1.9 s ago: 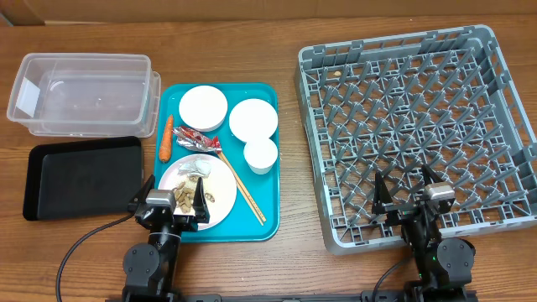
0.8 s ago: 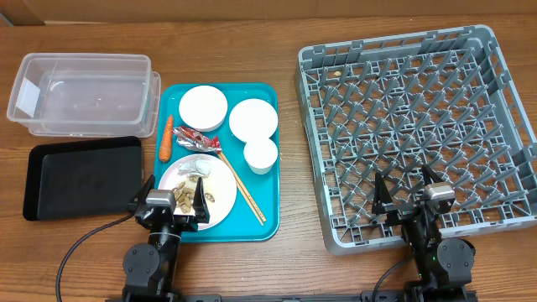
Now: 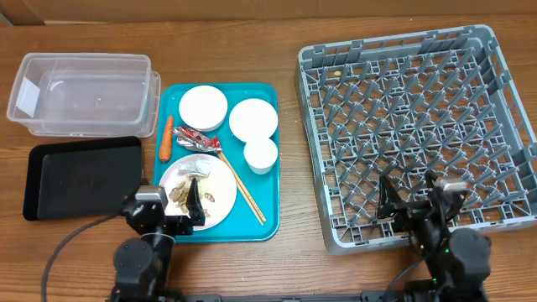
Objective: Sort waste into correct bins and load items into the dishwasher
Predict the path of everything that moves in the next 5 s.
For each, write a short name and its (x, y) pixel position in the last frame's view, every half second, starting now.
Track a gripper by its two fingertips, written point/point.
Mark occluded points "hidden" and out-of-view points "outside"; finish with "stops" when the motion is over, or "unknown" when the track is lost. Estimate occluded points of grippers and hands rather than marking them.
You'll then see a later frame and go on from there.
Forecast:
red foil wrapper: (196, 139) (196, 139) (196, 139) hidden hidden (133, 102) stops
robot's left gripper: (149, 181)/(194, 180) (146, 149)/(194, 146) (180, 147)/(214, 135) (202, 143)/(202, 143) (155, 87)/(155, 87) (136, 136)/(160, 118) (187, 176)/(210, 170) (196, 174)/(196, 174) (123, 89)/(123, 89) (141, 103)/(158, 93) (239, 150)/(259, 150)
robot's right gripper: (382, 177)/(425, 172) (381, 160)/(426, 162) stops

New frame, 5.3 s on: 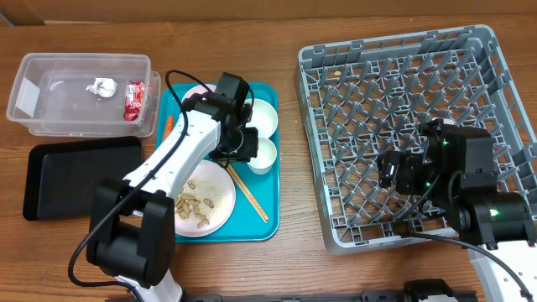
white cup: (261, 156) (286, 129) (311, 108) (316, 110) (319, 112) (322, 108) (389, 134) (472, 168) (487, 177) stops
robot's left gripper: (245, 157)/(248, 157) (271, 111)/(272, 111) (295, 110)/(295, 110) (307, 115)/(307, 115) (306, 116)/(306, 115) (283, 122)/(299, 116) (169, 135)/(200, 124) (160, 136)/(192, 125) stops
robot's right gripper: (379, 161)/(422, 164) (355, 135)/(392, 132) (324, 141)/(329, 114) (321, 135)/(334, 111) (325, 129)/(329, 109) (325, 126)/(331, 110) (420, 130)/(443, 141) (494, 169)/(517, 188) (468, 129)/(492, 150) (273, 111)/(300, 101) (268, 125)/(281, 122)

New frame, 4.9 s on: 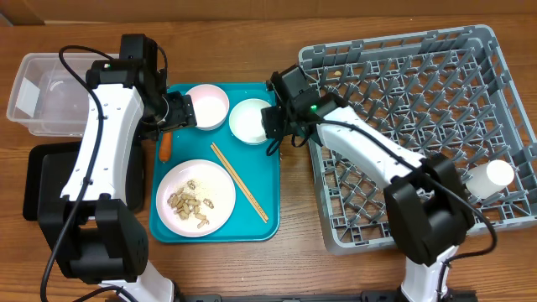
white bowl: (253, 121) (252, 133) (337, 116) (423, 99) (486, 85) (464, 84) hidden (425, 90) stops
pink bowl: (205, 107) (205, 107) (205, 107) (205, 107) (205, 107) (205, 107) (205, 107) (205, 107) (215, 117) (248, 122) (285, 119)
robot's left gripper: (159, 134)/(193, 123) (159, 134)/(193, 123) (159, 133)/(193, 123) (159, 132)/(193, 122) (159, 133)/(193, 122) (159, 132)/(193, 122) (159, 129)/(194, 118) (171, 113)/(201, 104) (195, 124)/(195, 124) (218, 131)/(218, 131) (265, 121)/(265, 121)
robot's right gripper: (265, 124)/(283, 120) (276, 130)/(276, 130) (386, 65)/(386, 65) (527, 86)/(527, 86) (486, 99)/(487, 99) (439, 111)/(448, 112) (392, 93)/(417, 99) (308, 111)/(331, 108) (314, 118)/(339, 115) (321, 119)/(345, 117) (313, 122)/(334, 120)

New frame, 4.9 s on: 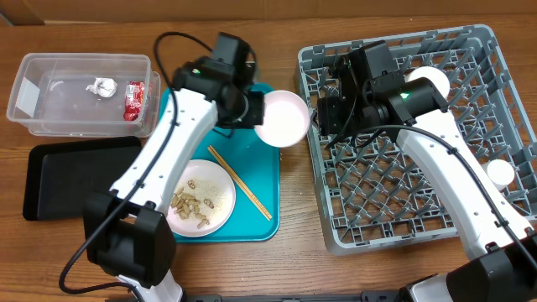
pink bowl: (282, 118) (300, 121) (326, 112) (415, 91) (401, 88) hidden (371, 112) hidden (371, 112) stops
robot's left gripper: (255, 120)/(256, 120) (275, 121)/(275, 121) (260, 122)/(272, 122) (179, 107)/(190, 104) (178, 108)/(190, 105) (178, 108)/(190, 105) (170, 122)/(191, 116) (172, 157)/(194, 150) (149, 164)/(171, 154) stops
robot's right gripper: (313, 122)/(335, 120) (321, 127)/(330, 127) (352, 116)/(353, 116) (446, 89)/(446, 89) (411, 103)/(411, 104) (365, 140)/(386, 142) (343, 117)/(390, 119) (316, 145)/(356, 137) (257, 182)/(282, 166) (248, 189)/(260, 179) (250, 189)/(261, 181)

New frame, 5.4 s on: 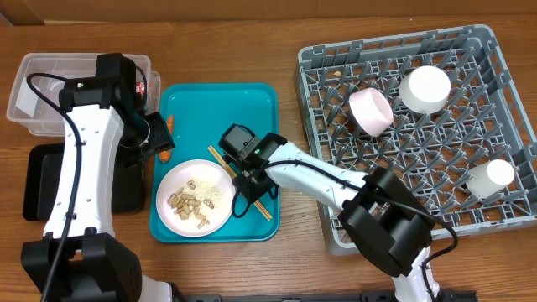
wooden chopstick: (241, 181) (241, 181) (243, 178) (256, 167) (313, 120) (330, 148) hidden hidden hidden hidden hidden
wooden chopstick: (238, 184) (238, 184) (237, 185) (242, 185) (242, 185) (242, 185) (242, 185) (242, 185) (242, 185) (257, 168) (284, 141)
robot's right gripper: (248, 192)/(259, 183) (250, 191)/(260, 182) (252, 190)/(258, 185) (265, 177)/(266, 177) (322, 137)/(322, 137) (324, 163)/(344, 159) (273, 159)/(310, 144) (251, 196)/(273, 181) (251, 203)/(265, 191) (258, 196)/(258, 196) (268, 176)/(268, 176)

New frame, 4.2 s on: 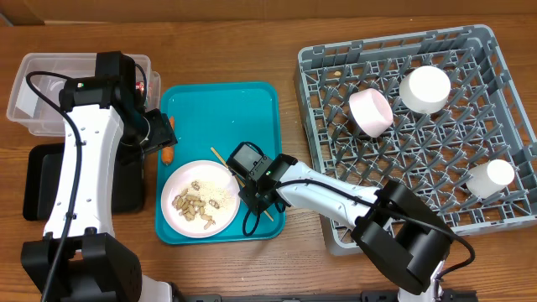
wooden chopstick: (242, 185) (268, 157) (294, 130) hidden hidden hidden (326, 174) stops
pink plate with peanut shells: (201, 199) (201, 199) (201, 199) (201, 199) (201, 199) (201, 199) (201, 199) (201, 197) (203, 188) (200, 183) (195, 183)
robot's left gripper: (145, 157)/(172, 144) (145, 157)/(172, 144) (145, 157)/(172, 144) (145, 157)/(172, 144) (145, 157)/(172, 144) (197, 158)/(224, 151) (231, 181)/(255, 175) (230, 185)/(249, 180) (236, 183)/(243, 181) (239, 172)/(239, 172) (233, 184)/(233, 184)
robot's right gripper: (254, 200)/(262, 192) (262, 199)/(262, 198) (298, 147)/(298, 147) (332, 157)/(335, 156) (318, 141)/(332, 137) (328, 147)/(346, 143) (366, 147)/(392, 148) stops

